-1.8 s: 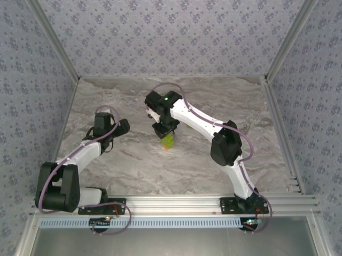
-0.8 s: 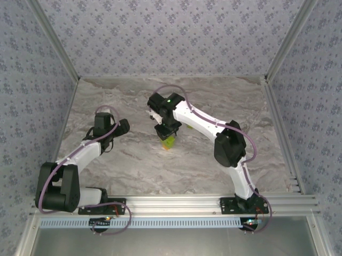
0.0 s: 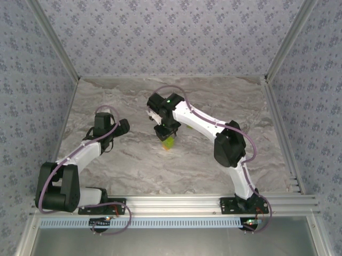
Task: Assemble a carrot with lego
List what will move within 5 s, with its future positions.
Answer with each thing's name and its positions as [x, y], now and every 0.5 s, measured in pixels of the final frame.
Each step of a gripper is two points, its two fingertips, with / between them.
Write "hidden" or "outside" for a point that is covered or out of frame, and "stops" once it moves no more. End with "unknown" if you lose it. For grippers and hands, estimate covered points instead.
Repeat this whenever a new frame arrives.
robot's right gripper: [164, 138]/[168, 135] [163, 139]/[168, 135] [163, 138]/[168, 135] [163, 138]/[168, 135] [163, 138]/[168, 135] [163, 138]/[168, 135] [163, 138]/[168, 135] [162, 132]/[166, 129] [167, 129]/[172, 124] [163, 134]/[167, 131] [165, 132]/[169, 129]

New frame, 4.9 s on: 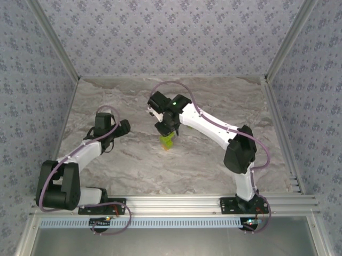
robot's right gripper: [164, 132]/[169, 128] [163, 135]/[167, 132] [163, 136]/[167, 133] [164, 138]/[168, 135] [163, 138]/[167, 135] [163, 138]/[167, 135] [162, 138]/[167, 135] [161, 138]/[166, 134] [161, 137]/[165, 133] [161, 138]/[166, 134] [161, 133]/[166, 129]

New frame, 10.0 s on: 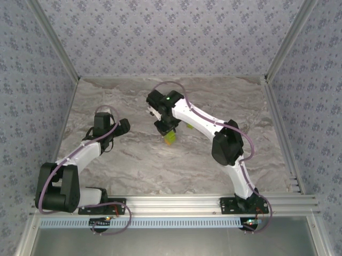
robot's right gripper: [165, 132]/[169, 129] [164, 135]/[171, 130] [162, 131]/[174, 123] [197, 129]/[210, 124] [202, 134]/[214, 130] [203, 134]/[212, 131] [204, 134]/[210, 132] [194, 153]/[200, 150] [196, 156]/[202, 154] [193, 155]/[202, 152] [191, 154]/[201, 152]

